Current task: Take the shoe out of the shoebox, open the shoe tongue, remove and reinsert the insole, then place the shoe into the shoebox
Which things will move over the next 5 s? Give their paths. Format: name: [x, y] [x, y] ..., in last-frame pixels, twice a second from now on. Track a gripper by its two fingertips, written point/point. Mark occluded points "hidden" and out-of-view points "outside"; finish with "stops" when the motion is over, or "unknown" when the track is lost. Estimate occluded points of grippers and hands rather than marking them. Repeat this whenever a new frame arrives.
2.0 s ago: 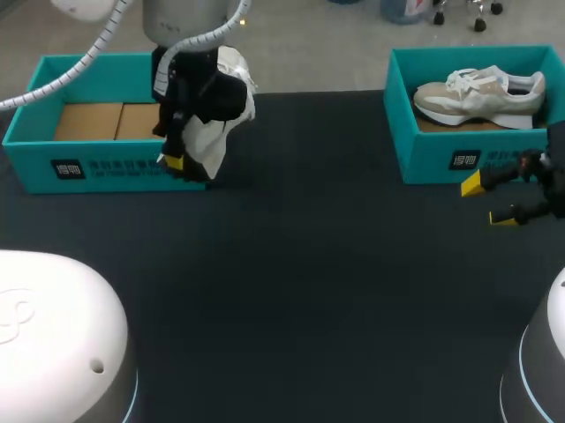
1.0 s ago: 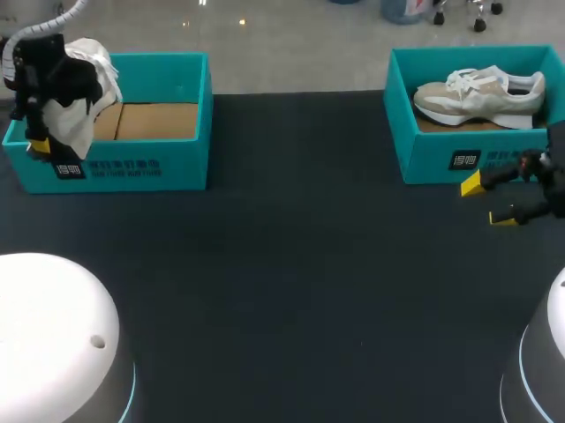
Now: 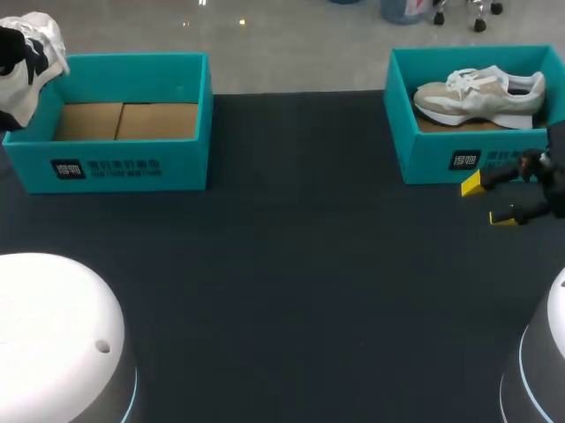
white sneaker with black markings: [21, 73] [29, 71] [36, 69] [44, 67] [54, 75] [64, 84] [73, 93] [85, 91] [102, 116] [114, 135] [118, 143]
left gripper: [0, 121]/[0, 113] [0, 114]/[0, 106] [0, 107]/[0, 100] [0, 100]/[0, 93] [0, 97]/[0, 93] [0, 95]/[0, 92] [0, 93]/[0, 91] [6, 94]/[16, 92] [24, 118]/[33, 115] [38, 140]/[49, 136] [42, 150]/[60, 145]

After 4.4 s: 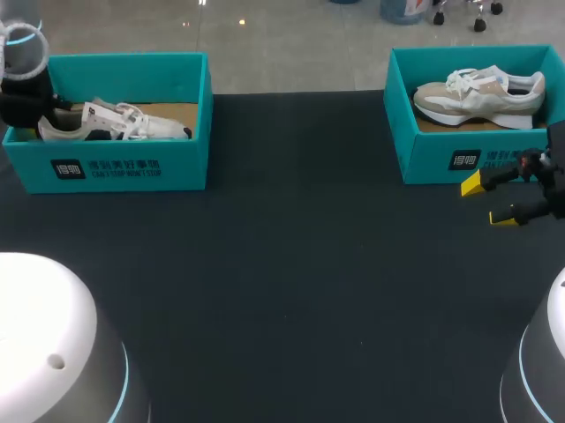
white sneaker with black markings: [113, 133] [117, 141] [119, 146] stops
left gripper: [37, 138]/[47, 135] [41, 148]/[58, 143] [33, 146]/[70, 140] [19, 115]/[68, 116] [8, 102]/[60, 97] [20, 90]/[68, 74] [42, 89]/[82, 62] [47, 95]/[90, 67] stops
right gripper: [462, 190]/[490, 219] [462, 190]/[490, 219] [462, 190]/[490, 219] [462, 190]/[490, 219] [462, 190]/[490, 219] [479, 151]/[513, 175] [491, 109]/[531, 125] [501, 79]/[545, 91] [501, 70]/[546, 80] [515, 67]/[561, 77] [514, 66]/[560, 75]

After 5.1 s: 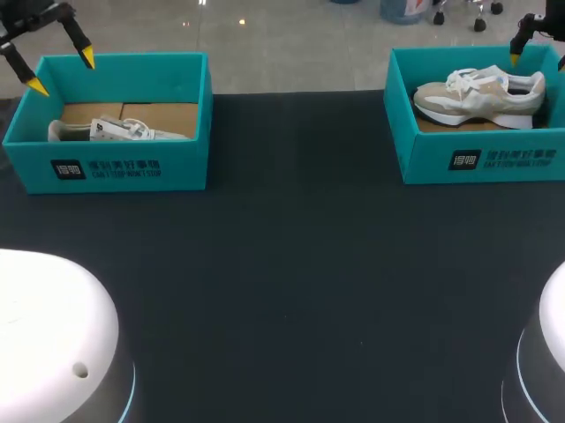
beige and white sneaker: [480, 99] [480, 99] [480, 99] [480, 99] [480, 99] [480, 99] [480, 98] [480, 98] [484, 86] [496, 64] [493, 51]
right gripper: [513, 66]/[559, 74] [518, 68]/[563, 76] [523, 71]/[562, 78] [526, 78]/[554, 82] [527, 85]/[552, 89] [527, 93]/[552, 96] [531, 100]/[549, 104] [535, 108]/[545, 111] [541, 96]/[550, 100] [558, 75]/[563, 78] [563, 63]/[563, 66]

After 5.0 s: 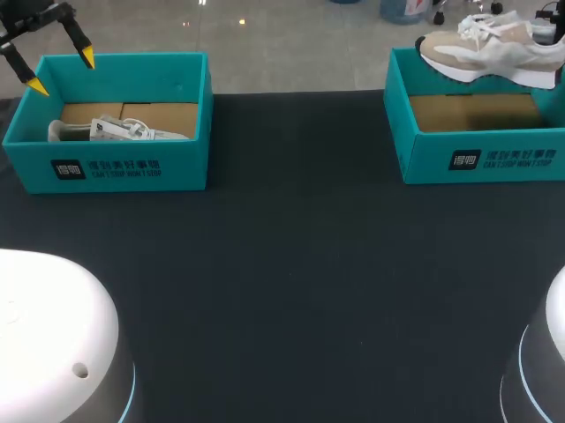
beige and white sneaker: [493, 51] [492, 41] [470, 69] [448, 97] [426, 123] [406, 148] [384, 174] [354, 208] [330, 243] [321, 267] [314, 275]
right gripper: [563, 63]/[563, 66] [563, 51]/[563, 55] [547, 79]/[551, 82] [529, 106]/[538, 110] [511, 131]/[523, 135] [495, 153]/[506, 156] [475, 176]/[486, 179] [443, 208]/[454, 211] [414, 241]/[424, 243] [399, 263]/[409, 265] [383, 263]/[405, 263]

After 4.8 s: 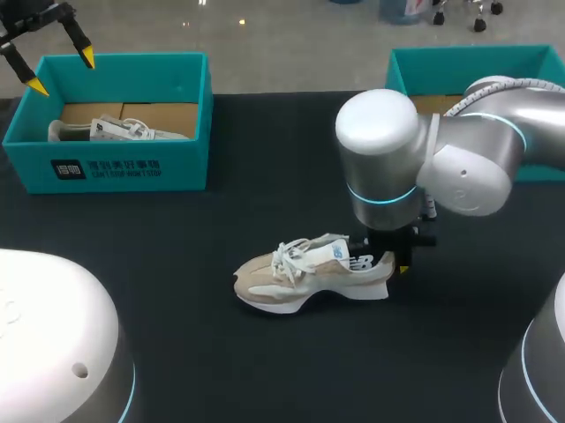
right gripper: [389, 271]/[401, 273] [375, 249]/[410, 248] [368, 228]/[422, 221] [381, 224]/[433, 213] [392, 217]/[420, 191] [402, 217]/[414, 176] [418, 213]/[419, 169] [433, 216]/[427, 171] [446, 219]/[436, 174] [476, 230]/[463, 184] [487, 256]/[474, 208]

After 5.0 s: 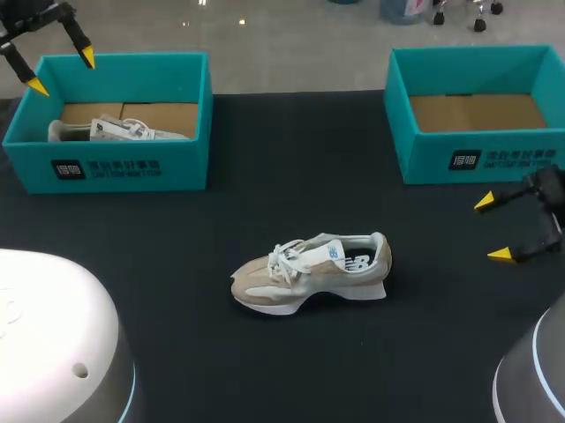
right gripper: [487, 256]/[474, 208] [475, 260]/[463, 213] [463, 264]/[453, 217] [445, 274]/[436, 227] [426, 286]/[417, 239] [411, 286]/[403, 240] [388, 284]/[382, 240] [372, 285]/[367, 242] [362, 287]/[359, 249] [358, 288]/[355, 252] [358, 288]/[355, 253]

